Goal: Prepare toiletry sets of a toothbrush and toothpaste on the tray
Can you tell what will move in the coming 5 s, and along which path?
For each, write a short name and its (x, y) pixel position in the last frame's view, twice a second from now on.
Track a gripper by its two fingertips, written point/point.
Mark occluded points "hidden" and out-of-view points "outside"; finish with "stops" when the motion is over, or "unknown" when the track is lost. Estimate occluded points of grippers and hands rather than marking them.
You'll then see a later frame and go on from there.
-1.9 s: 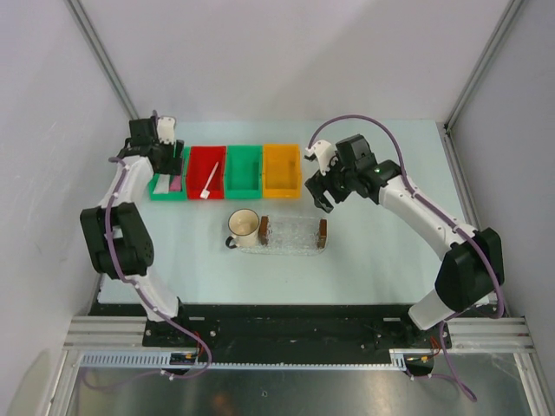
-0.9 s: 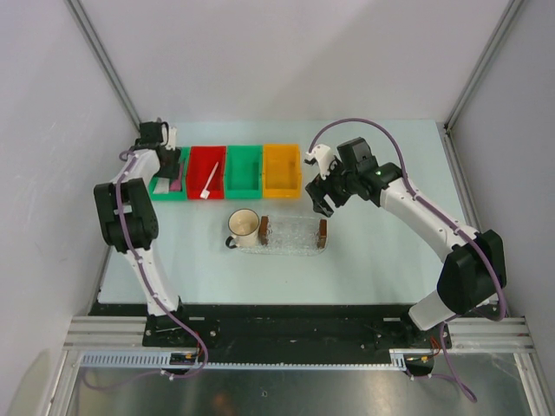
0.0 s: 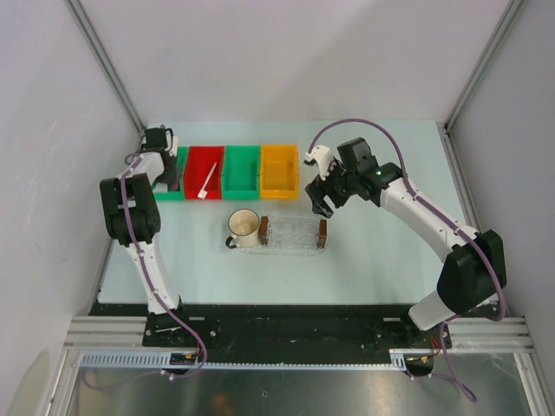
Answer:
white toothpaste tube with red cap: (163, 177) (162, 173) (200, 177) (224, 179) hidden hidden hidden (277, 190) (297, 170) (290, 161) (286, 165)
robot's left gripper: (160, 182)/(167, 183) (160, 179)/(163, 179) (181, 170)/(184, 171) (242, 200)/(244, 203) (253, 217)/(255, 220) (254, 222)/(255, 225) (251, 214)/(257, 228) (240, 164)/(252, 188) (245, 156)/(258, 181) (270, 153)/(282, 180) (281, 151)/(291, 176)
robot's right gripper: (314, 210)/(328, 191) (314, 211)/(328, 192) (308, 202)/(322, 179) (281, 207)/(286, 173) (281, 210)/(278, 177) (277, 214)/(274, 188) (278, 214)/(277, 203) (306, 197)/(309, 187) (312, 193)/(316, 186) (300, 188)/(301, 182) (298, 192)/(298, 186)

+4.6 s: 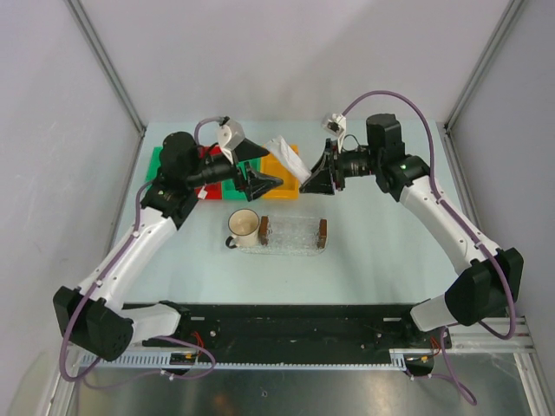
white toothpaste tube with red cap: (289, 160) (285, 166) (286, 170) (290, 173) (297, 179) (307, 192) (307, 199) (308, 206) (310, 212) stops
robot's left gripper: (271, 153)/(283, 180) (281, 151)/(291, 176) (284, 155)/(289, 171) (289, 167)/(289, 167) (294, 171)/(294, 171) (312, 185)/(312, 185) (312, 198)/(312, 198) (314, 200)/(314, 200) (315, 206)/(315, 206) stops
robot's right gripper: (300, 188)/(301, 182) (297, 193)/(298, 187) (297, 199)/(297, 193) (297, 200)/(298, 193) (302, 210)/(310, 190) (337, 192)/(357, 174) (363, 187)/(388, 174) (362, 189)/(387, 177) stops

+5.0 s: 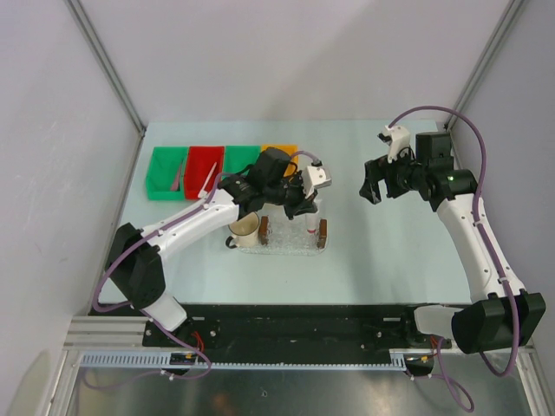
white toothpaste tube with red cap: (312, 216) (312, 216) (311, 217) (311, 217) (311, 217) (312, 218) (312, 221) (310, 223) stops
robot's left gripper: (317, 209)/(317, 209) (316, 209)/(316, 209) (316, 210)/(316, 210) (316, 210)/(316, 210) (316, 211)/(316, 211) (316, 213)/(316, 213) (316, 215)/(316, 215) (316, 217)/(316, 217) (316, 218)/(316, 218) (313, 212)/(317, 226) (311, 207)/(317, 227)

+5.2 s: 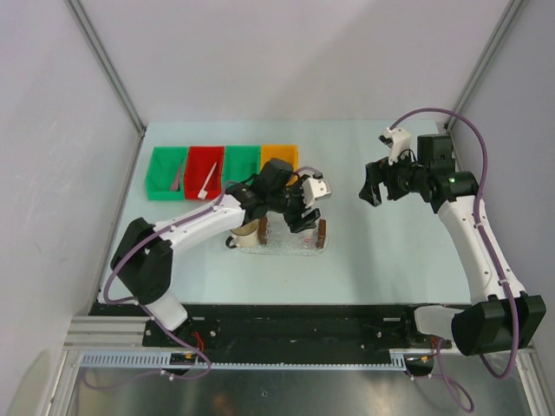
robot's left gripper: (310, 205)/(316, 226) (294, 189)/(304, 219) (212, 153)/(237, 169) (161, 165)/(185, 167) (159, 168)/(174, 167) (161, 171)/(176, 171) (164, 176)/(179, 176) (164, 175)/(178, 175) (161, 176)/(178, 178) (164, 176)/(180, 178) (169, 177)/(186, 179)
robot's right gripper: (361, 194)/(384, 183) (361, 194)/(384, 183) (359, 192)/(381, 180) (355, 195)/(376, 184) (355, 196)/(375, 185) stops

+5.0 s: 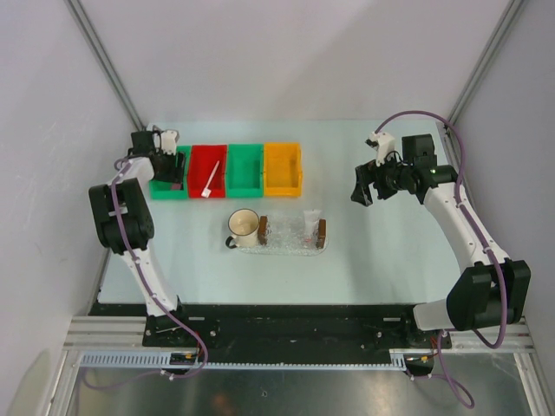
pink toothpaste tube: (179, 174) (179, 173) (178, 173) (177, 173) (177, 174) (174, 173) (169, 159) (185, 159) (239, 170) (279, 179) (279, 178)
robot's left gripper: (169, 177)/(185, 179) (170, 177)/(185, 179) (170, 182)/(183, 183) (173, 184)/(181, 185) (172, 184)/(181, 185) (170, 182)/(178, 182) (163, 169)/(171, 170) (179, 168)/(187, 171) (248, 177)/(253, 184) (270, 182)/(275, 191) (268, 179)/(273, 188)
robot's right gripper: (352, 198)/(373, 186) (350, 199)/(370, 187) (349, 199)/(369, 187) (349, 199)/(369, 187) (349, 199)/(369, 187) (349, 199)/(369, 187) (349, 199)/(369, 187) (337, 198)/(356, 182) (308, 167)/(320, 150) (293, 169)/(300, 159) (290, 176)/(295, 167)

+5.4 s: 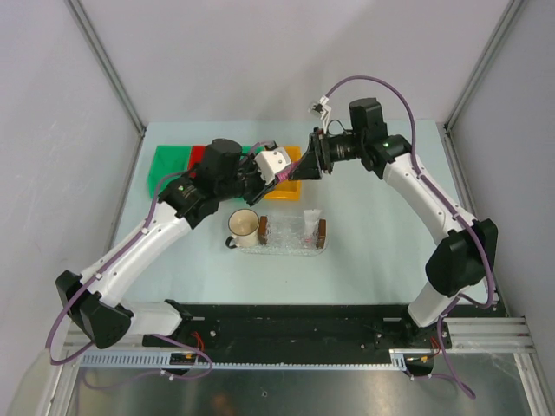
pink toothpaste tube: (279, 178) (280, 178) (282, 178) (301, 156) (309, 131) (298, 130) (292, 137) (290, 140) (286, 144) (277, 151) (273, 157)
robot's left gripper: (270, 178)/(275, 187) (271, 179)/(276, 188) (270, 172)/(281, 193) (250, 149)/(269, 171) (250, 131)/(265, 143) (267, 132)/(272, 139) (277, 136)/(279, 141) (281, 140)/(282, 142) (281, 144)/(281, 145) (267, 144)/(267, 145) (250, 160)/(251, 161)
robot's right gripper: (288, 178)/(292, 171) (289, 177)/(291, 173) (289, 178)/(292, 174) (311, 157)/(313, 155) (325, 127)/(327, 123) (313, 133)/(315, 128) (305, 139)/(307, 133) (304, 142)/(306, 136) (302, 146)/(305, 139) (300, 151)/(308, 136) (308, 150)/(319, 134)

